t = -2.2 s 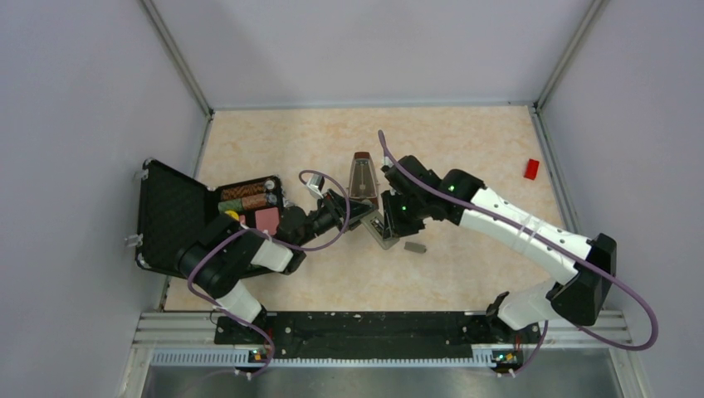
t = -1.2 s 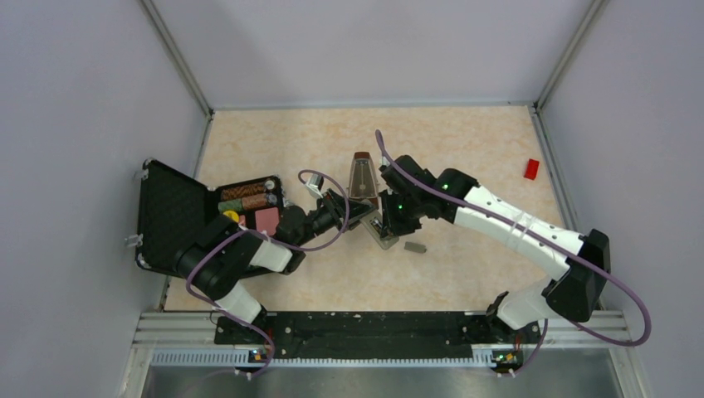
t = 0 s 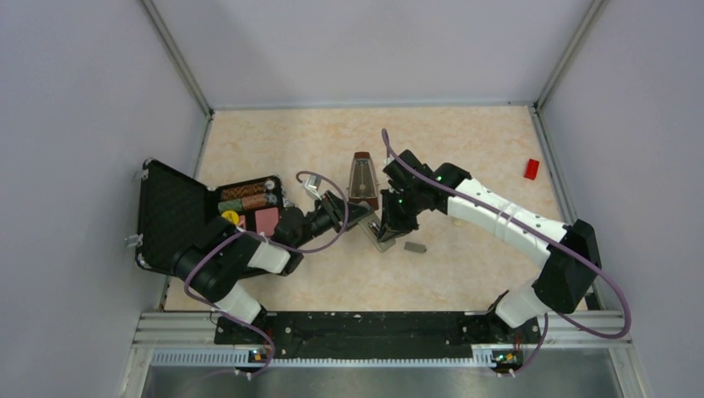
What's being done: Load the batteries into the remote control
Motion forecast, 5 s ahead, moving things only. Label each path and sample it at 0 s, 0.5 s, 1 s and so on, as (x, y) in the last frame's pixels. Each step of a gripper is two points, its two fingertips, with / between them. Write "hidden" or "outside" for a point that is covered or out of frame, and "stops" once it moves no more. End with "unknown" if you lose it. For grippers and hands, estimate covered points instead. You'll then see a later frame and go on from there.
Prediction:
grey remote control: (375, 229) (373, 232) (370, 231) (368, 229) (367, 227) (369, 226) (371, 223) (372, 215) (373, 209) (372, 204) (371, 201)
robot's left gripper: (373, 210)/(373, 208) (371, 214)/(372, 211) (369, 212)/(371, 210) (368, 211)/(369, 209) (366, 208)/(367, 206) (367, 208)/(369, 206) (368, 205)/(369, 203) (368, 193)/(368, 191) (368, 188)/(367, 185) (367, 183)/(366, 180) (369, 181)/(367, 178)
robot's right gripper: (380, 238)/(381, 238) (379, 242)/(380, 242) (377, 240)/(378, 241) (375, 239)/(376, 240) (372, 232)/(377, 237) (375, 226)/(381, 233) (380, 221)/(393, 234) (379, 217)/(394, 228) (375, 207)/(384, 214) stops

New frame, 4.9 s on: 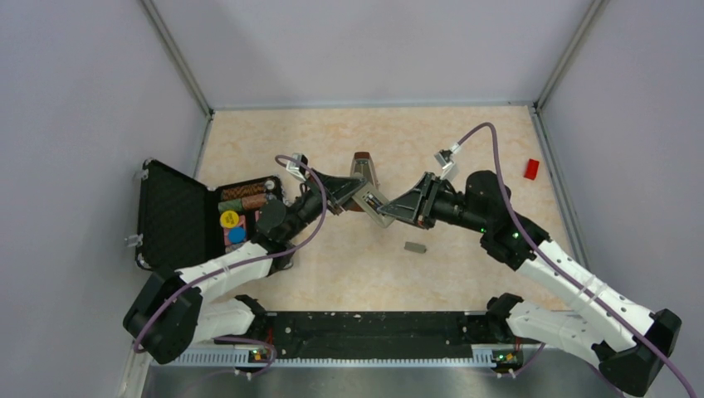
grey remote control: (371, 201) (371, 200) (372, 203) (376, 210) (379, 217) stops
robot's left gripper: (369, 181)/(367, 178) (370, 180)/(368, 177) (373, 182)/(372, 178) (378, 188)/(377, 184) (383, 196)/(383, 193) stops
robot's right gripper: (381, 209)/(384, 211) (378, 210)/(382, 212) (378, 214)/(382, 217) (376, 222)/(383, 226) (372, 220)/(385, 227) (377, 224)/(388, 228) (383, 228)/(388, 230) (384, 229)/(387, 230) (380, 226)/(389, 229) (382, 232)/(391, 233) (385, 236)/(391, 236)

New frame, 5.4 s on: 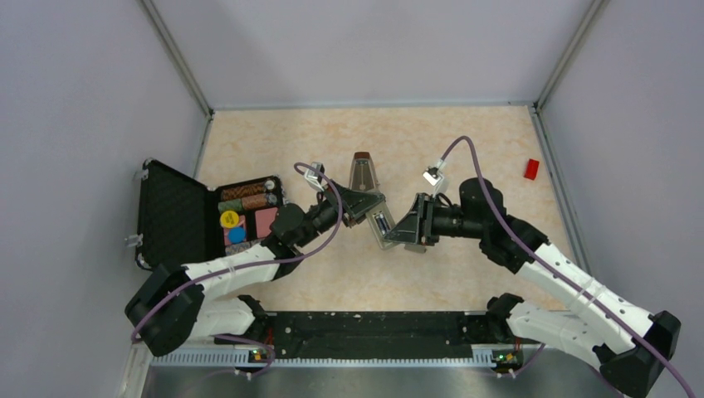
grey remote control: (381, 222) (378, 222) (376, 224) (374, 225) (375, 227) (370, 229) (363, 230) (360, 227) (358, 227) (355, 227) (351, 229)
robot's left gripper: (384, 199)/(384, 195) (383, 198)/(383, 195) (383, 201)/(383, 198) (380, 201)/(381, 198) (381, 203)/(381, 200) (375, 205)/(376, 202) (363, 208)/(365, 205) (358, 206)/(361, 202) (358, 204)/(360, 200) (355, 205)/(358, 201) (355, 216)/(360, 210)
robot's right gripper: (384, 236)/(389, 236) (381, 235)/(385, 237) (377, 235)/(383, 241) (376, 232)/(386, 242) (373, 225)/(384, 235) (375, 220)/(389, 225) (369, 215)/(391, 210) (353, 227)/(379, 215) (347, 239)/(371, 226) (350, 237)/(365, 228) (353, 244)/(365, 232)

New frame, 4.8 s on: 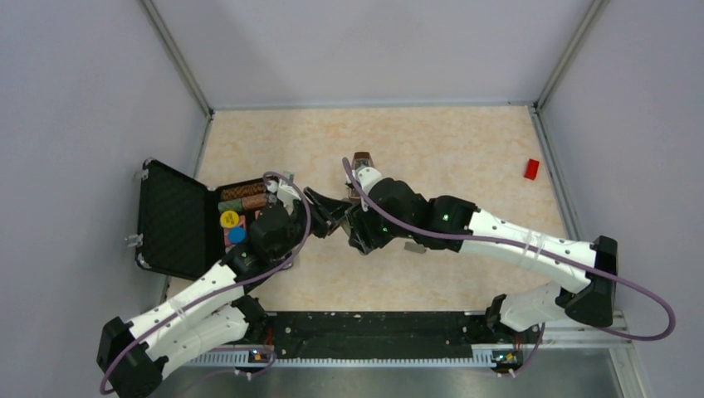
grey remote control: (353, 228) (353, 229) (354, 230) (350, 230) (336, 225) (323, 219) (320, 217) (318, 215) (320, 216) (331, 222) (341, 228)
grey battery cover: (415, 247) (415, 247) (415, 247) (415, 247) (415, 247) hidden hidden hidden (408, 236) (380, 226) hidden
robot's left gripper: (352, 210)/(357, 204) (358, 220)/(363, 215) (357, 219)/(360, 216) (353, 216)/(355, 213) (324, 211)/(326, 207) (312, 207)/(314, 203) (308, 205)/(310, 200) (309, 203)/(311, 199) (309, 202)/(311, 198) (323, 207)/(326, 206) (339, 213)/(342, 212)
robot's right gripper: (352, 240)/(365, 230) (356, 243)/(367, 230) (364, 247)/(373, 233) (368, 242)/(387, 222) (408, 232)/(428, 219) (417, 253)/(427, 234) (421, 258)/(427, 240) (421, 250)/(424, 239) (419, 243)/(421, 238) (381, 228)/(384, 223) (364, 243)/(368, 238)

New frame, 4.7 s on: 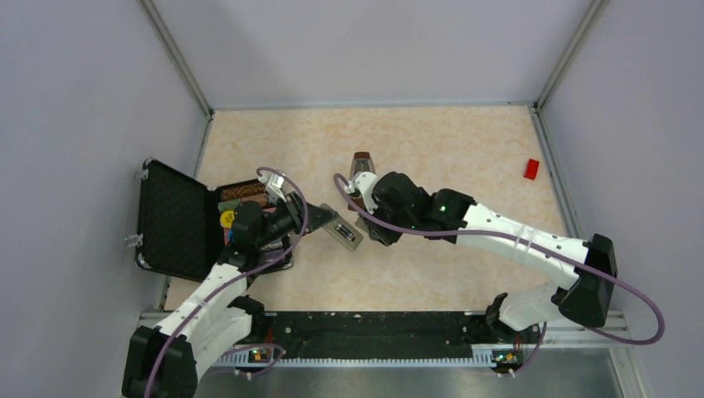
grey remote control: (340, 228) (341, 229) (342, 230) (343, 230) (343, 230) (343, 231) (344, 231) (344, 231) (343, 228) (344, 221) (348, 211)
grey battery cover: (362, 225) hidden hidden hidden hidden hidden hidden hidden hidden hidden (353, 211)
robot's left gripper: (334, 213)/(337, 212) (339, 213)/(343, 212) (340, 216)/(343, 215) (340, 216)/(343, 214) (340, 215)/(343, 214) (340, 216)/(343, 215) (341, 215)/(344, 214) (341, 214)/(344, 213) (342, 211)/(345, 210) (341, 209)/(344, 207) (341, 195)/(342, 192)
robot's right gripper: (372, 235)/(376, 230) (362, 245)/(366, 240) (361, 240)/(365, 236) (358, 239)/(362, 234) (358, 240)/(362, 235) (358, 241)/(362, 236) (357, 241)/(361, 236) (356, 241)/(362, 235) (349, 246)/(367, 227) (366, 219)/(395, 207) (363, 217)/(383, 220)

